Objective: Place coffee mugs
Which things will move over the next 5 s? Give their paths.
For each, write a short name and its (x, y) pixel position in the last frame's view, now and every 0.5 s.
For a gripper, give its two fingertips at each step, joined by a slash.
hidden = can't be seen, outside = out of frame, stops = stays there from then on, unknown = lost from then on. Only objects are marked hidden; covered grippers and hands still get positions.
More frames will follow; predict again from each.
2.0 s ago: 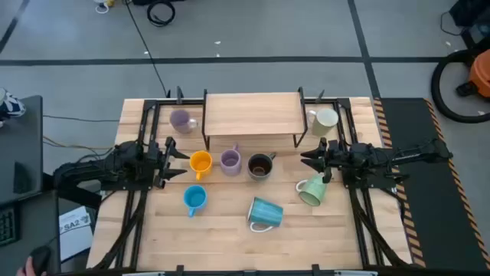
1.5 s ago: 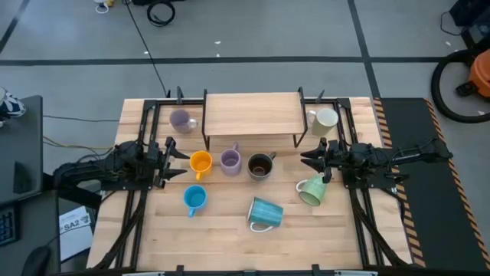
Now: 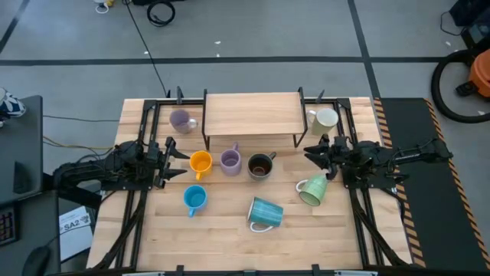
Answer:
pale green mug with white handle: (324, 121) (324, 121) (324, 121) (324, 121) (324, 121) (324, 121) (324, 121) (325, 122) (328, 123) (334, 125) (339, 108)
robot's right gripper: (304, 152)/(303, 147) (323, 130)/(322, 125) (325, 105)/(330, 101) (338, 99)/(348, 95) (323, 122)/(333, 118) (321, 126)/(331, 119) (321, 126)/(328, 119) (320, 130)/(325, 125) (323, 130)/(323, 129) (329, 134)/(329, 133) (334, 116)/(335, 115)

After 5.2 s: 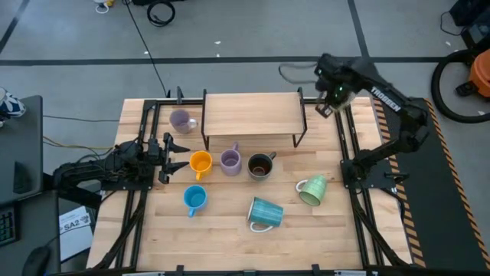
pale green mug with white handle: (341, 97) (320, 83) (300, 86) (296, 88) stops
robot's right gripper: (332, 103)/(333, 102) (310, 88)/(311, 87) (293, 93)/(293, 92) (290, 96)/(291, 94) (291, 99)/(292, 98) (288, 101)/(290, 97) (283, 98)/(287, 91) (283, 95)/(286, 88) (276, 83)/(279, 75) (259, 112)/(262, 105) (249, 151)/(253, 145)

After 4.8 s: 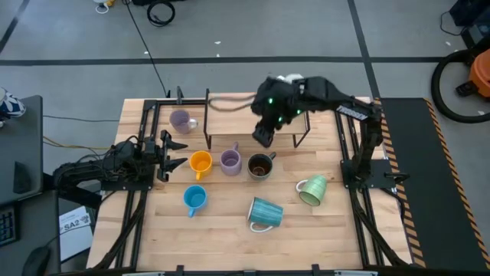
robot's right gripper: (252, 137)/(256, 131) (248, 163)/(252, 157) (248, 169)/(252, 163) (245, 173)/(249, 167) (247, 173)/(251, 168) (251, 176)/(254, 171) (258, 180)/(259, 179) (273, 188)/(273, 186) (278, 186)/(277, 183) stops

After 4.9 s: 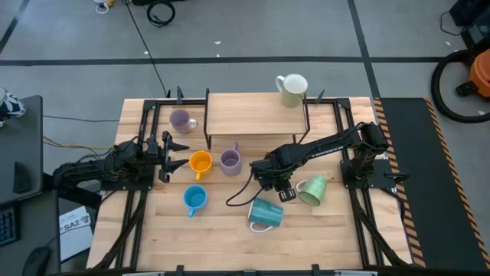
dark grey mug: hidden hidden hidden (269, 172) (269, 172) (272, 170) (271, 170) (269, 176) (269, 177) (263, 159) (263, 119)
robot's right gripper: (279, 188)/(276, 181) (277, 190)/(276, 184) (266, 191)/(267, 184) (260, 184)/(264, 179) (255, 179)/(260, 175) (259, 180)/(262, 177) (266, 187)/(267, 185) (268, 193)/(268, 191) (268, 189)/(268, 187) (262, 173)/(262, 171) (260, 124)/(261, 122)

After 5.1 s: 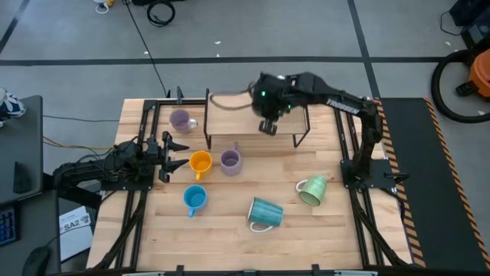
dark grey mug: (265, 105) (266, 96) (267, 96) (268, 98) (268, 98) (268, 98) (269, 98) (269, 95) (269, 92) stops
robot's right gripper: (263, 114)/(264, 112) (265, 103)/(266, 102) (267, 108)/(267, 106) (267, 107)/(268, 105) (267, 107)/(268, 105) (266, 109)/(267, 107) (268, 110)/(269, 108) (266, 107)/(267, 104) (267, 104)/(269, 100) (266, 99)/(269, 93) (267, 98)/(269, 92)

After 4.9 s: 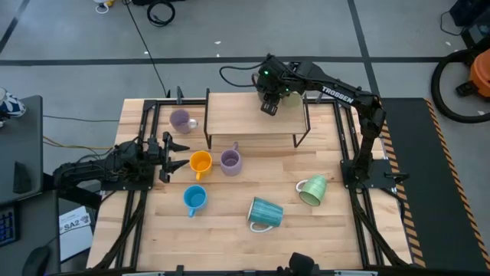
robot's left gripper: (190, 149)/(190, 161) (190, 149)/(190, 160) (190, 148)/(189, 158) (190, 147)/(190, 157) (188, 143)/(187, 153) (188, 143)/(191, 151) (192, 151)/(197, 159) (191, 155)/(197, 162) (192, 157)/(194, 160) (194, 155)/(194, 156) (200, 139)/(200, 140)
robot's right gripper: (267, 98)/(269, 92) (264, 92)/(267, 86) (252, 100)/(254, 93) (237, 134)/(238, 127) (231, 153)/(231, 145) (228, 155)/(228, 147) (228, 155)/(228, 147) (228, 155)/(228, 147) (228, 155)/(228, 147) (233, 155)/(233, 147) (245, 149)/(245, 142)

